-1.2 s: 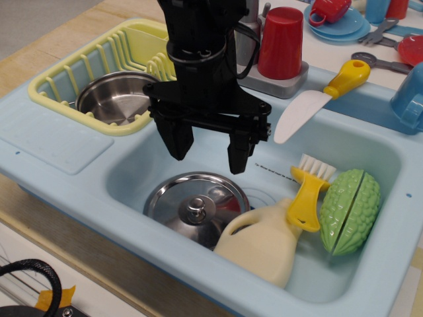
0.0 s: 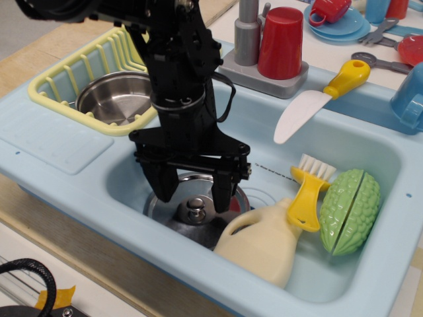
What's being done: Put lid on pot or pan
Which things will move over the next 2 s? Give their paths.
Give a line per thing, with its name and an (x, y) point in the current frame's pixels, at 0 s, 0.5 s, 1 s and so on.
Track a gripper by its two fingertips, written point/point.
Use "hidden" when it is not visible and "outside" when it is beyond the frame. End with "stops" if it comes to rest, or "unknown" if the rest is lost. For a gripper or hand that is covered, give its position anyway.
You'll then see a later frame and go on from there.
round steel lid: (196, 212) (197, 212) (194, 212) (197, 189) (186, 141)
black robot gripper: (166, 201)/(221, 211) (175, 211)/(212, 217) (184, 216)/(202, 218) (187, 191)/(206, 193) (176, 141)/(195, 144)

